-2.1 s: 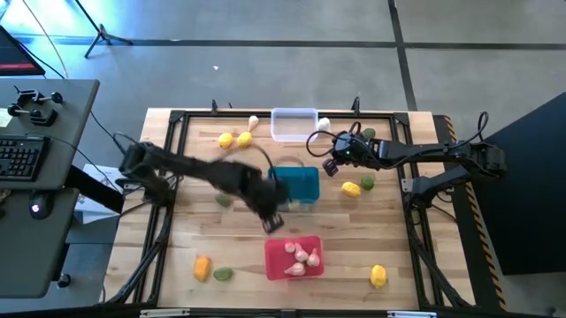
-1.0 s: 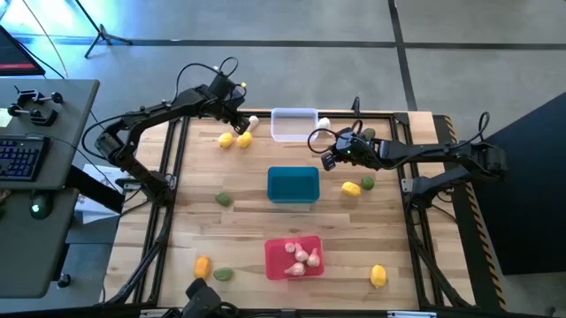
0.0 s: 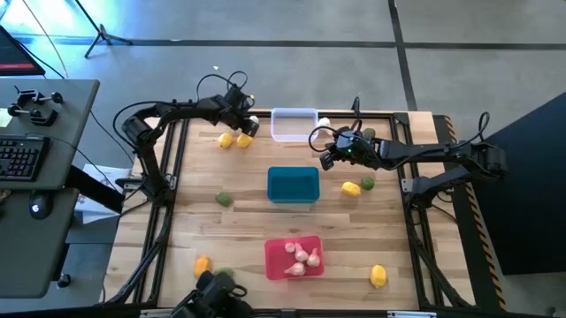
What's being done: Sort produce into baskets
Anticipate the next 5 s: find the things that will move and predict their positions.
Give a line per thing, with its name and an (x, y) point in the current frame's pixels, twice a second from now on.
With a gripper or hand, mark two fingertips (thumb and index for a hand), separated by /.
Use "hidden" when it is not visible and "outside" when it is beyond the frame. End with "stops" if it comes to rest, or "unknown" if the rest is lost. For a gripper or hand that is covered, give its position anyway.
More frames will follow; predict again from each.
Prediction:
pinkish garlic bulb: (253, 123) (255, 124) (254, 124) (254, 125) (254, 125) (255, 125) hidden hidden hidden (259, 140) (273, 197)
hand on the left: outside outside outside (212, 303)/(210, 287) (215, 298)/(213, 283) (218, 294)/(216, 280) (219, 291)/(216, 281) (221, 289)/(217, 282) (214, 296)/(210, 289) outside outside
robot's left gripper: (246, 125)/(252, 129) (246, 124)/(249, 126) (251, 124)/(251, 124) (254, 124)/(255, 132) (254, 122)/(255, 132) (256, 121)/(258, 130) (255, 119)/(258, 128) (255, 120)/(256, 125) (252, 111)/(254, 116) (263, 142)/(262, 147) (272, 199)/(272, 205)

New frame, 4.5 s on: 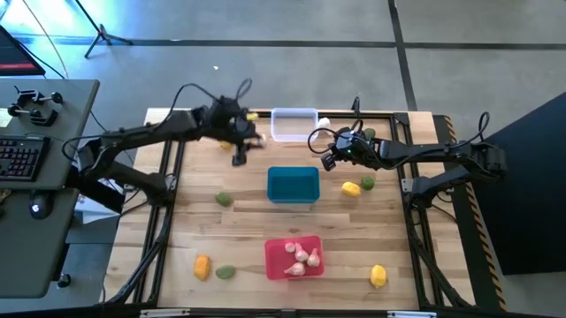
pinkish garlic bulb: (259, 140) (273, 197) (282, 231) hidden hidden hidden hidden (284, 253) hidden hidden hidden
pink basket: (294, 257) (294, 257) (294, 257) (294, 257) (294, 257) (294, 257) (294, 257) (293, 255) (291, 248) stops
robot's left gripper: (263, 142)/(262, 147) (272, 199)/(272, 205) (287, 243)/(286, 249) (294, 257)/(291, 263) (292, 260)/(289, 266) (293, 253)/(289, 265) (279, 250)/(277, 255) (273, 243)/(273, 243) (273, 242)/(273, 242) (272, 258)/(272, 258) (287, 251)/(287, 251)

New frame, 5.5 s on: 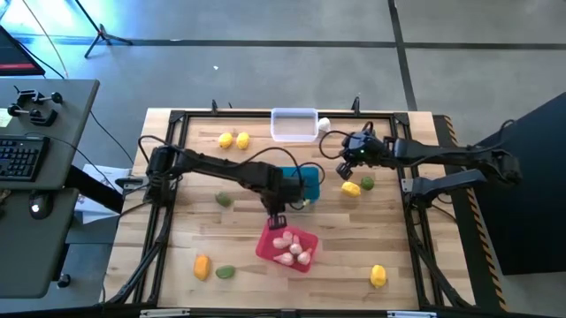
white garlic bulb: (324, 125) (324, 125) (324, 125) (324, 125) (324, 125) (324, 125) (324, 125) (324, 125) (325, 125) (331, 121) (320, 170)
robot's left gripper: (279, 211)/(279, 211) (274, 219)/(274, 219) (275, 223)/(275, 223) (286, 222)/(286, 222) (298, 206)/(298, 206) (314, 194)/(314, 194) (308, 175)/(308, 175) (285, 144)/(285, 144) (279, 134)/(279, 134) (277, 130)/(277, 130) (278, 129)/(279, 129)
robot's right gripper: (339, 153)/(339, 153) (343, 151)/(343, 151) (343, 151)/(343, 151) (342, 151)/(342, 151) (337, 145)/(337, 145) (337, 141)/(337, 141) (329, 145)/(333, 141) (324, 137)/(331, 132) (328, 133)/(329, 132) (336, 130)/(336, 130) (322, 167)/(322, 167)

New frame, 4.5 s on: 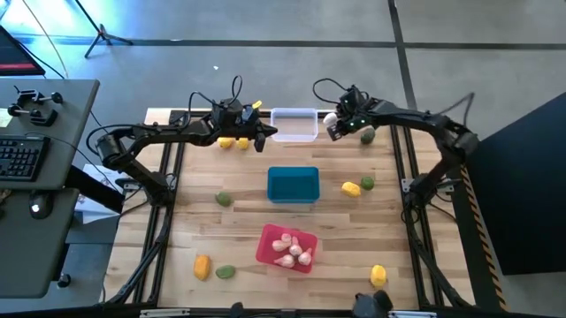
pinkish garlic bulb: (280, 245) (280, 245) (280, 245) (280, 245) (280, 245) (287, 242) (295, 238) (293, 240) (288, 242) (284, 245) hidden
white garlic bulb: (331, 121) (320, 170) (313, 206) (311, 222) (309, 238) (311, 238) (314, 234) (312, 235) (307, 238) (303, 241) hidden
pink basket: (287, 248) (287, 248) (287, 248) (287, 248) (287, 248) (294, 245) (303, 242) stops
robot's left gripper: (277, 130)/(277, 130) (278, 129)/(279, 129) (272, 143)/(272, 143) (268, 146)/(268, 146) (269, 147)/(269, 147) (268, 144)/(268, 144) (267, 145)/(267, 145) (267, 144)/(267, 144) (262, 144)/(262, 144) (253, 144)/(253, 144) (252, 146)/(252, 146)
robot's right gripper: (336, 130)/(336, 130) (322, 167)/(322, 167) (326, 233)/(326, 233) (322, 249)/(322, 249) (322, 250)/(322, 250) (321, 252)/(321, 252) (330, 244)/(330, 244) (322, 239)/(322, 239) (310, 235)/(313, 230) (282, 239)/(282, 238) (278, 246)/(278, 246)

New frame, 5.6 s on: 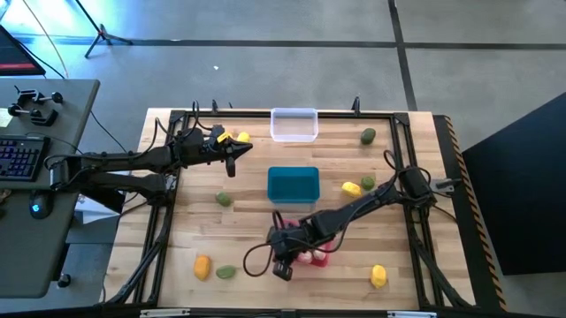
robot's left gripper: (253, 146)/(253, 146) (252, 146)/(252, 146) (252, 146)/(252, 146) (252, 146)/(252, 146) (252, 147)/(252, 147) (250, 145)/(250, 145) (246, 134)/(246, 134) (246, 131)/(246, 131) (240, 119)/(240, 119) stops
robot's right gripper: (274, 259)/(274, 259) (278, 253)/(278, 253) (277, 256)/(277, 256) (278, 264)/(278, 264) (269, 230)/(269, 230) (244, 190)/(244, 190) (248, 170)/(248, 170) (295, 143)/(295, 143) (344, 139)/(345, 139) (363, 134)/(375, 136) (363, 126)/(377, 134)

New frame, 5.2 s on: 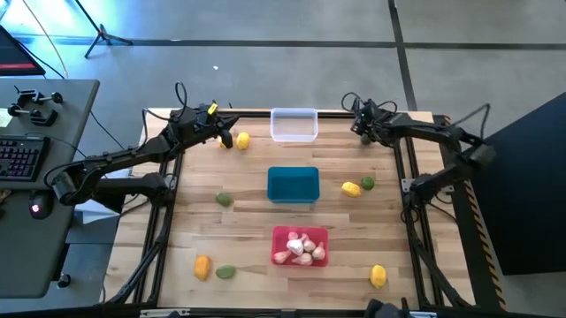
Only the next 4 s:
robot's right gripper: (362, 132)/(376, 138) (360, 139)/(373, 143) (357, 139)/(365, 139) (319, 123)/(326, 123) (302, 117)/(309, 117) (306, 120)/(313, 119) (301, 122)/(308, 120) (304, 121)/(311, 119) (306, 117)/(313, 116)

